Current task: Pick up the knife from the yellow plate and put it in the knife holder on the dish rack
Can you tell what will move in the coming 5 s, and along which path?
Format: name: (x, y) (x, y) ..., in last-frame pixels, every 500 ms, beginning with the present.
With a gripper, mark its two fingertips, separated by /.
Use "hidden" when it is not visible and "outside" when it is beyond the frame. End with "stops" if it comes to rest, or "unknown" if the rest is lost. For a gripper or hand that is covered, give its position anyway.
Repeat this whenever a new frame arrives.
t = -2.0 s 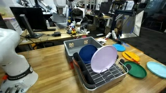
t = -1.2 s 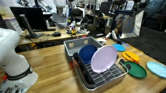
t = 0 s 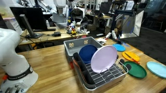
gripper: outside outside outside/(164, 42) outside/(160, 45) outside/(160, 45) (158, 43)/(149, 44) (144, 45)/(137, 47) (141, 47)/(134, 48) (140, 46)/(133, 48) (140, 52)/(133, 53) (137, 55)/(131, 57)

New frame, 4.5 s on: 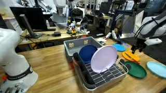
red-handled knife: (133, 59) (133, 59) (133, 59) (133, 59) (133, 58) (133, 57) (132, 56) (132, 55) (132, 54) (136, 56) (142, 57)
gripper: (140, 52)/(133, 54) (137, 56)/(131, 57) (138, 57)/(132, 59) (137, 58)/(131, 59) (134, 58)/(131, 59) (133, 58)/(132, 58) (133, 58)/(132, 58) (133, 56)/(132, 57) (131, 54)/(131, 54) (134, 55)/(134, 56) (142, 59)/(143, 59)

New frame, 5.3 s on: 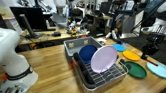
red-handled knife: (144, 58) (144, 59) (146, 63) (145, 71) (144, 75) (138, 74) (122, 73) (107, 72) (100, 71) (98, 70) (90, 70)
gripper: (142, 59)/(143, 60) (141, 60)/(142, 61) (144, 65)/(147, 66) (151, 77)/(156, 78) (144, 81)/(149, 82) (143, 81)/(148, 82) (119, 76)/(123, 78) (105, 78)/(109, 80) (100, 78)/(104, 80) (100, 77)/(104, 79) (90, 75)/(94, 77)

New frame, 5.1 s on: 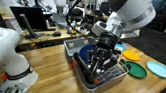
red-handled knife: (88, 70) (82, 76) (80, 78) (80, 78) (80, 74) (80, 71) (82, 73) (84, 78) (86, 81) (86, 78) (86, 74)
gripper: (89, 76)/(92, 78) (82, 79)/(85, 81) (80, 80)/(83, 81) (80, 79)/(82, 81) (80, 76)/(82, 77) (80, 73)/(83, 75) (82, 76)/(85, 77) (84, 82)/(87, 83) (86, 82)/(89, 83) (86, 79)/(89, 80) (85, 79)/(88, 80)

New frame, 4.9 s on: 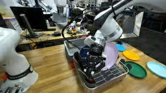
red-handled knife: (86, 76) (85, 71) (84, 65) (83, 61) (81, 58) (80, 57) (79, 56) (74, 47) (74, 38) (75, 41) (79, 46)
gripper: (85, 78)/(88, 79) (83, 79)/(86, 80) (81, 75)/(84, 76) (82, 64)/(85, 65) (79, 60)/(82, 62) (80, 61)/(82, 63) (79, 60)/(81, 62) (73, 55)/(74, 57) (75, 43)/(76, 45) (75, 43)/(75, 45) (76, 45)/(77, 48)

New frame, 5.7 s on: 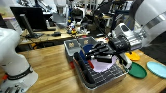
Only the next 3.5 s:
red-handled knife: (85, 53) (85, 58) (85, 62) (84, 65) (83, 68) (82, 71) (82, 73) (82, 73)
gripper: (85, 56)/(85, 58) (86, 66)/(86, 68) (86, 66)/(86, 68) (84, 65)/(85, 67) (83, 71)/(83, 73) (83, 73)/(83, 75) (82, 72)/(84, 77) (82, 72)/(84, 77)

